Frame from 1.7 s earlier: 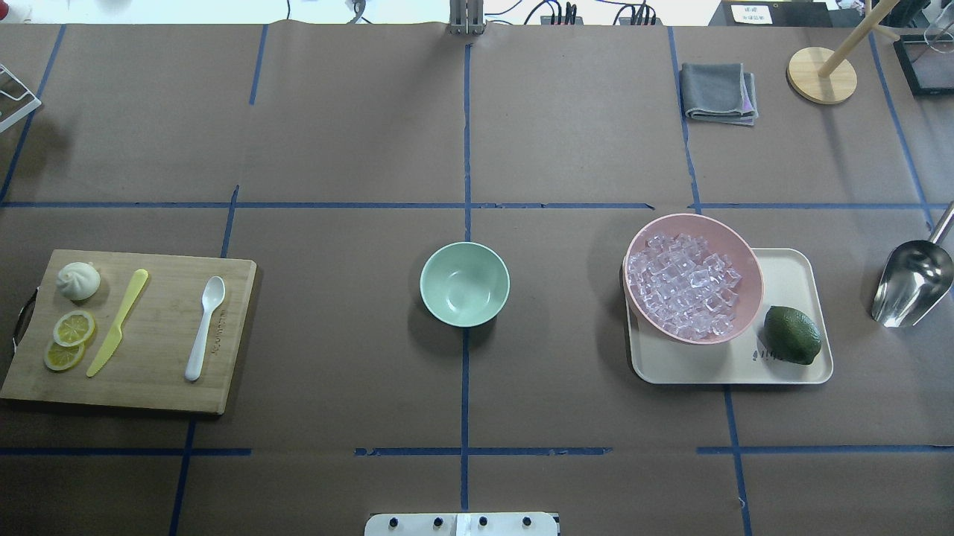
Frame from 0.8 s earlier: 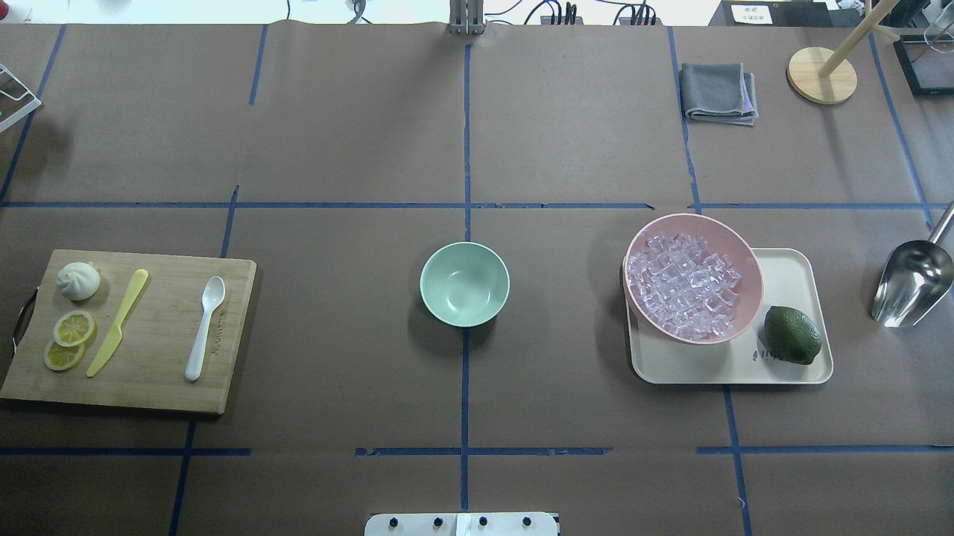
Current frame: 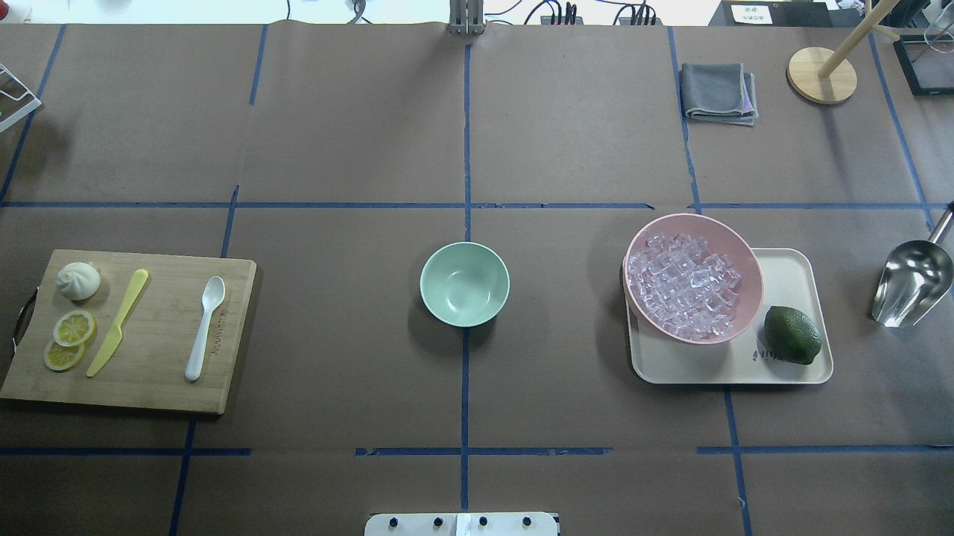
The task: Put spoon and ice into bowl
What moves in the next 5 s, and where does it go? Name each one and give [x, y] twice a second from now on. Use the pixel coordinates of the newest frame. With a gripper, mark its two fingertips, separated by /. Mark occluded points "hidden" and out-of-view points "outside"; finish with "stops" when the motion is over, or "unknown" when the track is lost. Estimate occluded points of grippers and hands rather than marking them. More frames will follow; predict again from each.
robot's left gripper: outside outside outside outside outside/[34, 203] [48, 213]/[103, 218] [136, 261]/[189, 269] [166, 296]/[219, 304] [174, 307]/[222, 314] [182, 314]/[225, 321] [196, 319]/[215, 323]
robot's right gripper: outside [816, 224]/[873, 225] [700, 257]/[757, 261] [682, 272]/[738, 274] [682, 271]/[739, 274] [705, 261]/[765, 266] [718, 254]/[778, 261] stops

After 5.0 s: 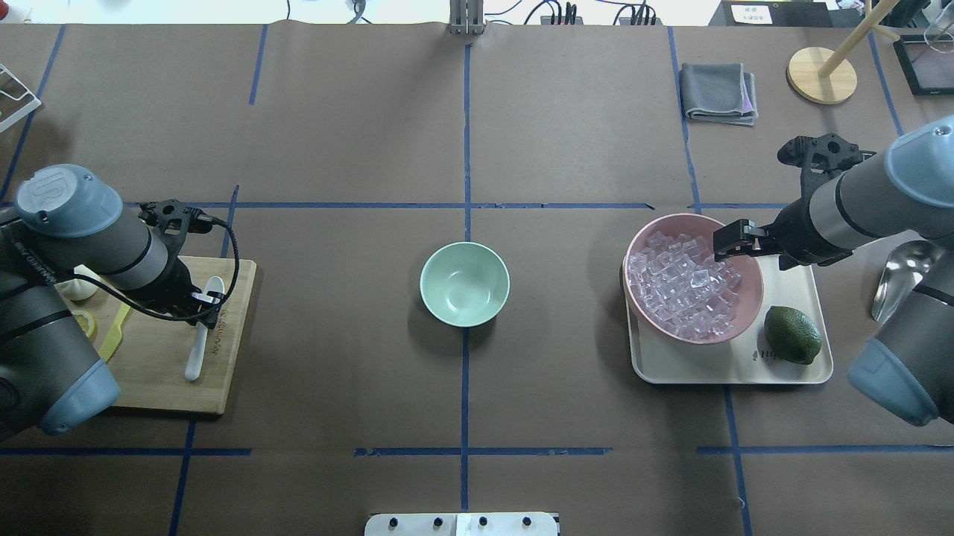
white plastic spoon: [206, 325] [220, 318] [281, 304] [394, 289] [450, 285] [467, 270] [465, 260] stops
clear ice cube: [690, 281] [690, 281] [690, 281] [690, 281] [690, 281] [690, 281] [690, 281] [690, 281] [659, 278] [596, 270] [533, 262]
robot's left gripper: [196, 319]/[215, 323] [211, 318]/[219, 319] [302, 283]/[311, 283] [394, 285]/[403, 284] [450, 281]/[458, 281] [465, 269]/[474, 268] [431, 251]/[474, 248] [386, 238]/[444, 233] [346, 210]/[403, 204] [217, 189]/[273, 190] [132, 203]/[188, 211]
robot's right gripper: [719, 256]/[779, 263] [717, 256]/[777, 263] [712, 261]/[771, 267] [690, 261]/[749, 267] [683, 266]/[741, 271] [676, 269]/[734, 274] [667, 276]/[724, 280] [672, 277]/[716, 280] [686, 280]/[701, 281] [647, 267]/[663, 269] [530, 259]/[545, 263]

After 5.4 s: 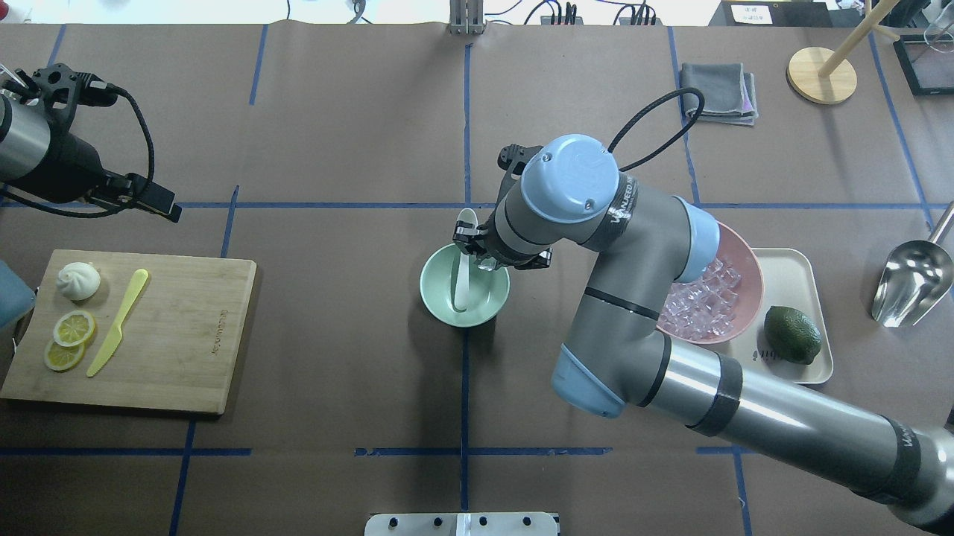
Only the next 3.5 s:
clear ice cube: [487, 264] [474, 304] [465, 307] stops
robot's left gripper: [122, 206]/[177, 215] [121, 207]/[176, 215] [103, 217]/[159, 227] [35, 218]/[90, 236] outside outside outside outside
robot's right gripper: [483, 259]/[498, 263] [456, 257]/[495, 268] [584, 183]/[638, 203] [817, 164]/[869, 174] outside outside outside outside

